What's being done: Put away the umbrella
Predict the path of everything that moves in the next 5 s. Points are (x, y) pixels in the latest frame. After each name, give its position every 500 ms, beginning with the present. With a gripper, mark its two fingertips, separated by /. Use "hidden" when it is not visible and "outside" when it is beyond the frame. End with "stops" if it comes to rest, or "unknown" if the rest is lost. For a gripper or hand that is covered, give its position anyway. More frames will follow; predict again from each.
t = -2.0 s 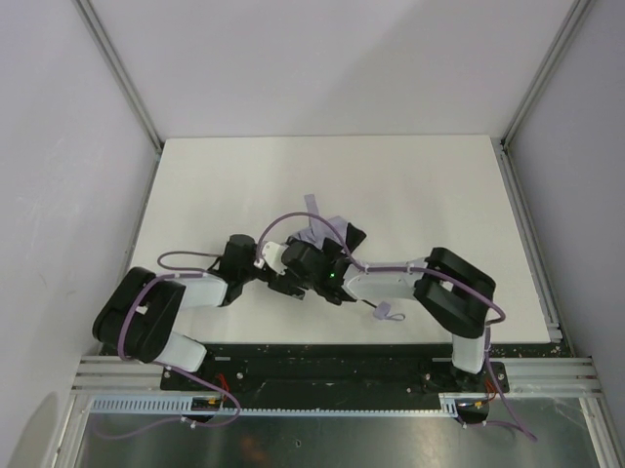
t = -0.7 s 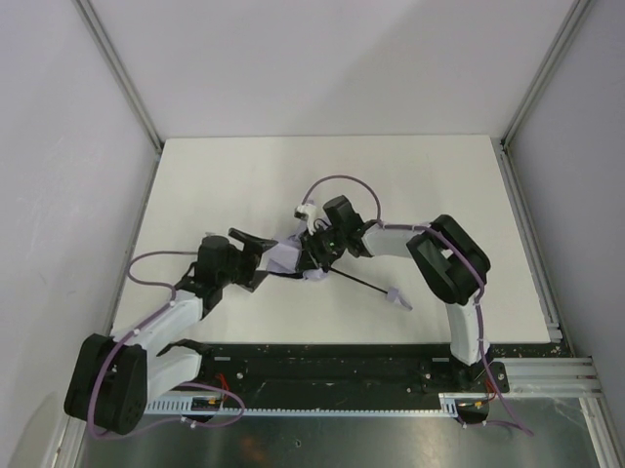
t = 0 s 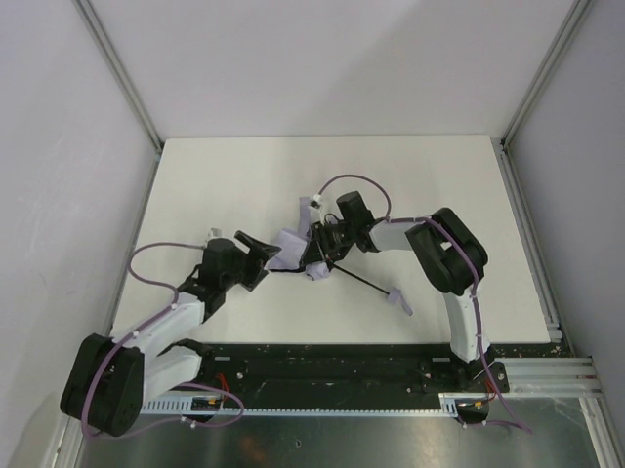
lavender folding umbrella: (321, 256) (323, 254) (325, 251) (335, 256) (343, 235) (388, 200) (379, 199) (344, 240) (331, 250) (325, 250) (321, 253)
robot's left gripper: (267, 270)/(278, 248) (282, 262)/(289, 254) (299, 272)/(299, 271) (297, 262)/(297, 262) (293, 250)/(297, 246) (282, 249)/(289, 241) (273, 248)/(280, 243) (255, 263)/(261, 258) (253, 271)/(260, 261) (256, 280)/(264, 262) (268, 281)/(276, 253)
robot's right gripper: (302, 263)/(305, 261) (303, 259)/(306, 257) (307, 250)/(311, 248) (314, 252)/(318, 250) (328, 225)/(332, 223) (376, 172)/(383, 170) (367, 183)/(371, 176) (321, 254)/(321, 248) (307, 263)/(309, 256) (295, 268)/(298, 261) (292, 272)/(294, 266)

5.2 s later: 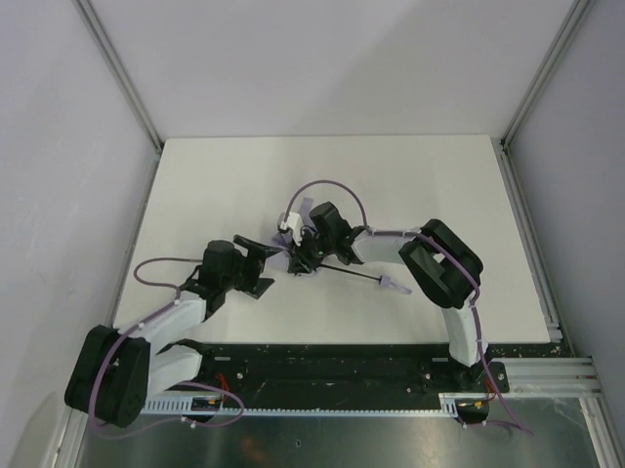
robot's left gripper: (272, 278)/(279, 249) (274, 273)/(279, 249) (280, 264)/(283, 252) (286, 267)/(290, 257) (286, 267)/(290, 256) (286, 269)/(291, 259) (275, 277)/(285, 253) (260, 265)/(274, 239) (272, 272)/(286, 245) (279, 269)/(290, 247) (285, 255)/(286, 253)
robot's right gripper: (291, 274)/(293, 268) (291, 278)/(293, 272) (292, 278)/(294, 272) (294, 291)/(307, 268) (294, 291)/(310, 262) (302, 275)/(306, 267) (296, 273)/(299, 268) stops

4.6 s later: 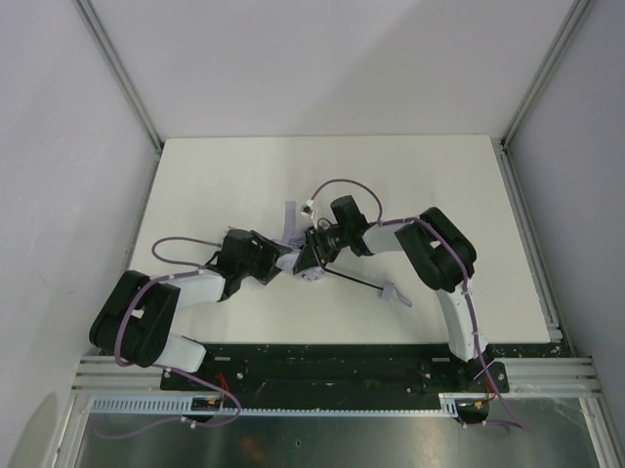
lavender folding umbrella: (319, 256) (318, 256) (318, 253) (320, 252) (331, 238) (342, 223) (353, 208) (369, 192) (385, 175) (356, 217) (332, 244)
robot's left gripper: (280, 267)/(289, 249) (286, 254)/(286, 253) (287, 254)/(287, 253) (282, 260)/(286, 251) (260, 254)/(272, 236) (271, 219)/(286, 220) (289, 216)/(303, 222) (331, 234)/(333, 234) (290, 259)/(300, 254) (275, 264)/(282, 260) (272, 277)/(280, 268)
robot's right gripper: (295, 271)/(297, 270) (296, 267)/(299, 266) (294, 268)/(310, 255) (296, 267)/(308, 256) (315, 256)/(319, 253) (332, 214)/(334, 212) (344, 197)/(343, 197) (350, 198)/(348, 198) (369, 163)/(374, 161) (345, 215)/(347, 208) (314, 273)/(315, 266)

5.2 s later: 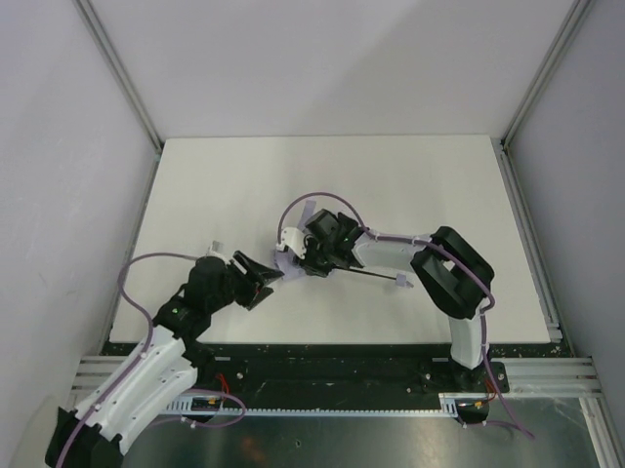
lavender folding umbrella: (325, 251) (320, 254) (320, 256) (322, 260) (323, 263) (324, 265) (324, 264) (321, 265) (321, 263) (324, 266) (326, 267)
robot's left gripper: (272, 287)/(281, 272) (275, 292)/(285, 262) (281, 283)/(289, 253) (289, 270)/(293, 258) (290, 269)/(292, 261) (289, 275)/(292, 267) (288, 276)/(290, 268) (271, 281)/(283, 253) (258, 275)/(270, 248) (285, 284)/(298, 257) (297, 273)/(309, 252)
robot's right gripper: (309, 274)/(311, 268) (303, 277)/(304, 271) (302, 281)/(303, 275) (304, 279)/(305, 273) (304, 283)/(312, 265) (300, 293)/(314, 265) (301, 280)/(304, 274) (296, 279)/(299, 274) (301, 278)/(303, 275) stops

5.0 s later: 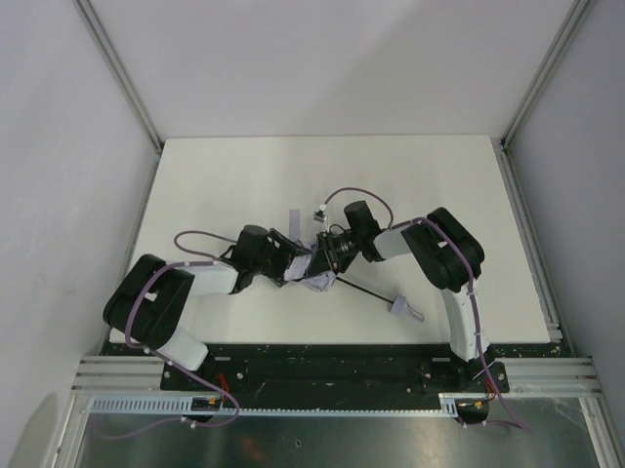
lavender folding umbrella: (326, 267) (324, 270) (325, 273) (324, 276) (323, 277) (332, 276) (336, 267) (345, 254) (356, 252) (362, 260) (364, 254)
robot's left gripper: (298, 272)/(309, 252) (301, 267)/(307, 256) (300, 272)/(305, 261) (297, 283)/(302, 270) (293, 281)/(298, 268) (274, 268)/(287, 244) (282, 259)/(296, 241) (288, 239)/(300, 232) (290, 223)/(300, 229) (320, 257)/(321, 271) (336, 279)/(336, 279)
robot's right gripper: (304, 277)/(306, 276) (302, 277)/(306, 277) (299, 278)/(317, 258) (295, 294)/(308, 268) (297, 284)/(303, 273) (311, 275)/(317, 266) (316, 261)/(321, 257) (327, 245)/(330, 243) (345, 240)/(344, 235) (356, 250)/(353, 245) (356, 246)/(352, 241)

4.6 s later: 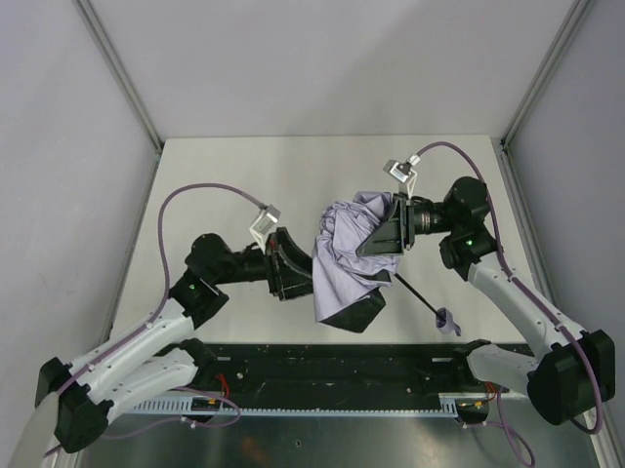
lavender folding umbrella: (363, 262) (365, 251) (366, 241) (368, 234) (374, 235) (390, 209) (360, 264) (341, 278) (331, 285) stops
robot's left gripper: (328, 270)/(328, 284) (336, 285)/(336, 285) (336, 285)/(336, 285) (331, 297)/(331, 297) (329, 294)/(330, 296) (301, 285)/(312, 284) (273, 276)/(285, 274) (267, 290)/(282, 271) (279, 292)/(288, 264) (287, 304)/(296, 275) (289, 295)/(296, 273)
robot's right gripper: (356, 250)/(352, 245) (354, 235)/(349, 231) (357, 214)/(353, 213) (362, 203)/(362, 208) (365, 208)/(371, 210) (383, 170)/(397, 166) (334, 267)/(340, 255) (303, 286)/(309, 275) (296, 295)/(301, 285) stops

